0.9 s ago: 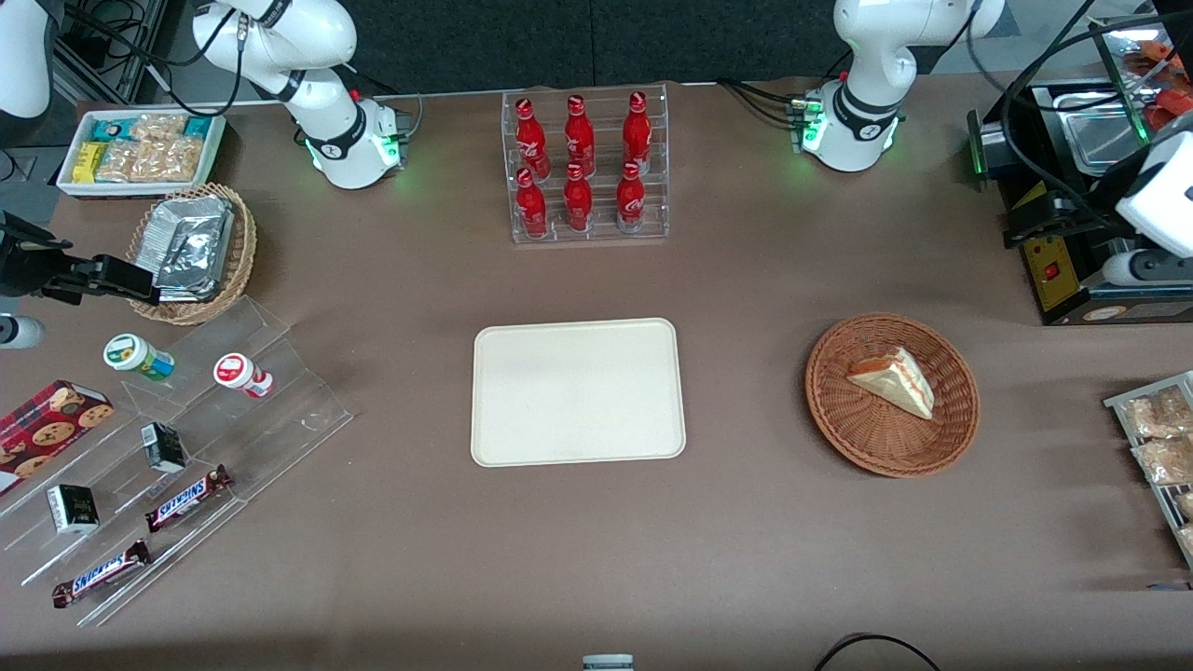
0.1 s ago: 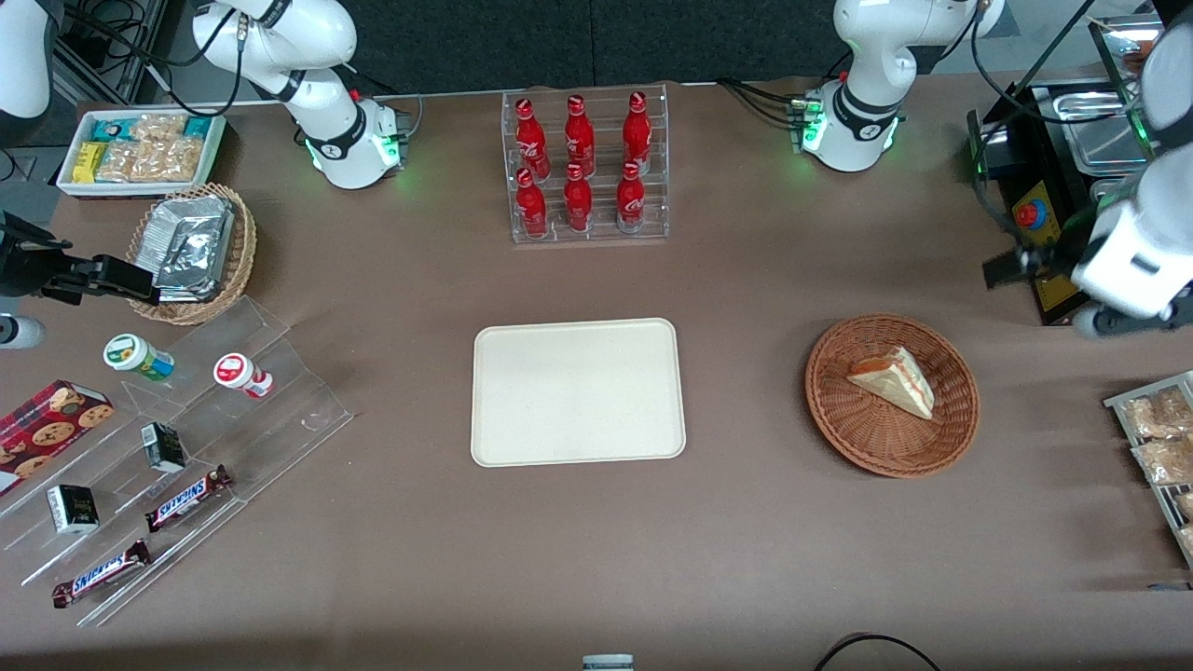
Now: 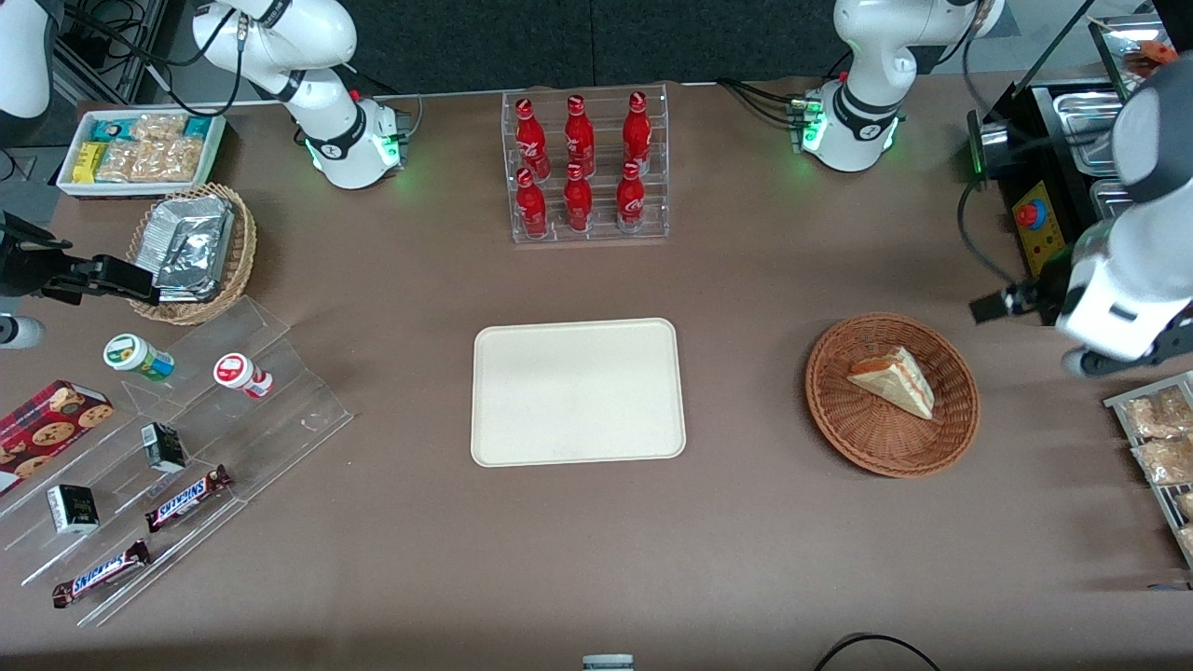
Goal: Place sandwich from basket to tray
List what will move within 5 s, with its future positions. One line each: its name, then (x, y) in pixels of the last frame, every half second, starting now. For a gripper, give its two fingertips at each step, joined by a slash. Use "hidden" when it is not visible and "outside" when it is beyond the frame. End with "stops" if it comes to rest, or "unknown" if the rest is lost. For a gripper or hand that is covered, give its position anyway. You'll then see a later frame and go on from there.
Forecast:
triangular sandwich: (895, 382) (895, 382) (895, 382) (895, 382) (895, 382) (895, 382) (895, 384) (898, 368) (899, 334) (807, 333) (671, 380)
gripper: (978, 314)/(1048, 293) (940, 385)/(984, 344) (909, 412)/(931, 367) (899, 401)/(918, 357) (895, 403)/(910, 359) (893, 398)/(905, 362) (894, 388)/(899, 374) (900, 375)/(901, 373) (916, 341)/(917, 339) (785, 318)/(787, 316) (632, 354)/(634, 353)

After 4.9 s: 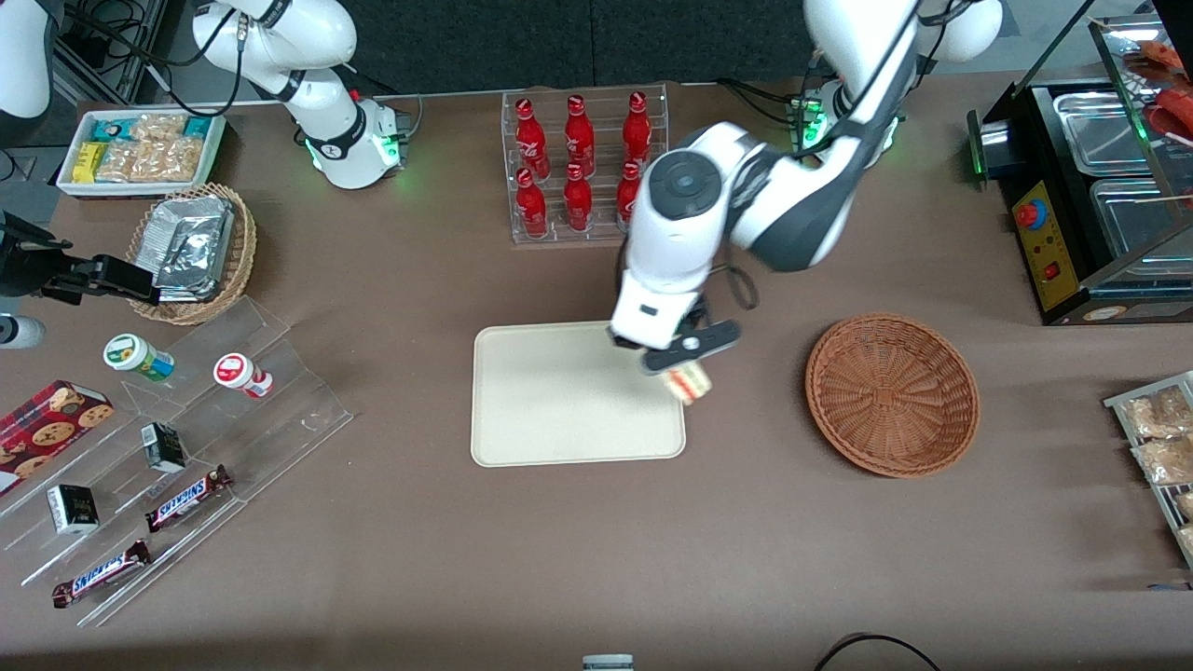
triangular sandwich: (680, 375) (632, 401) (606, 412) (604, 410) (605, 409) (610, 406) (610, 404) (608, 404) stops
gripper: (651, 349)/(653, 348) (592, 380)/(594, 379) (585, 395)/(587, 394) (582, 389)/(584, 389) (582, 390)/(588, 389) (570, 392)/(603, 383) (567, 391)/(609, 379) (562, 393)/(605, 381) (559, 390)/(606, 377) (590, 355)/(644, 338) (709, 298)/(771, 278)

